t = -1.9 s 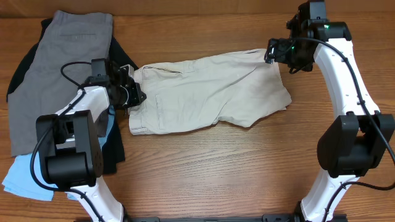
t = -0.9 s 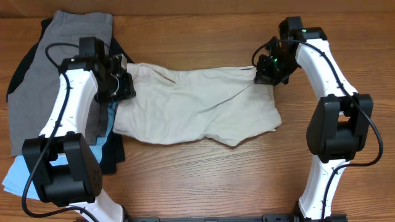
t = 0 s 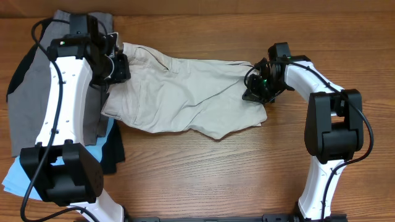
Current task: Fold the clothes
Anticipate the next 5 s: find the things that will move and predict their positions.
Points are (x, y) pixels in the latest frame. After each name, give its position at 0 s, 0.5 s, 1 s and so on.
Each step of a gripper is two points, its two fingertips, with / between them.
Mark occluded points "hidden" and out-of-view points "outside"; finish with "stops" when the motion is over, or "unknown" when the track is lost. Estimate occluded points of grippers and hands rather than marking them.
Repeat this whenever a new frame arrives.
beige shorts: (185, 93) (204, 93) (215, 95) (223, 97) (222, 99) (222, 98) (222, 98) (222, 97) (222, 96) (262, 79) (326, 61)
robot's left gripper: (127, 77)/(129, 76) (165, 71)/(166, 71) (214, 72)/(215, 72) (226, 76)/(231, 76) (220, 75)/(248, 75) (220, 82)/(245, 91) (190, 64)/(217, 71) (172, 57)/(201, 63) (169, 59)/(198, 66) stops
robot's right gripper: (244, 98)/(244, 98) (243, 99)/(243, 99) (243, 99)/(243, 99) (243, 99)/(243, 99) (249, 98)/(249, 98) (291, 59)/(304, 71) (253, 83)/(275, 89) (237, 94)/(261, 95) (242, 95)/(246, 96) (265, 81)/(266, 82) (343, 77)/(343, 78)

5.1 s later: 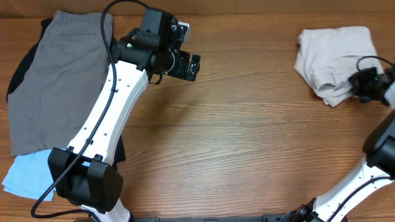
beige shorts: (338, 63) (353, 68) (360, 70) stops
robot's right gripper: (352, 80)/(352, 82) (373, 86)/(373, 88) (372, 81)/(374, 97) outside (383, 76)/(383, 76) (381, 92)/(381, 92) (387, 58)/outside (314, 29)/(343, 37) (243, 62)/(278, 65) (248, 55)/(285, 52) (288, 61)/(326, 61)

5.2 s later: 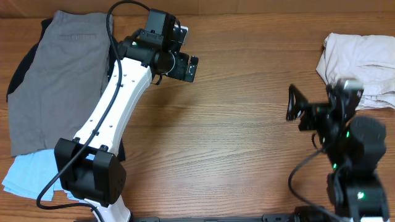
robot's left gripper: (165, 64)/(194, 70) (165, 64)/(194, 70) (165, 64)/(194, 70) (165, 64)/(194, 70) (165, 64)/(194, 70) (166, 53)/(195, 59) (130, 55)/(163, 60) (111, 109)/(145, 111) (112, 126)/(144, 127) (103, 131)/(136, 130) (99, 132)/(132, 130)
robot's right gripper: (290, 89)/(326, 89) (283, 122)/(315, 120) (279, 127)/(310, 125) stops

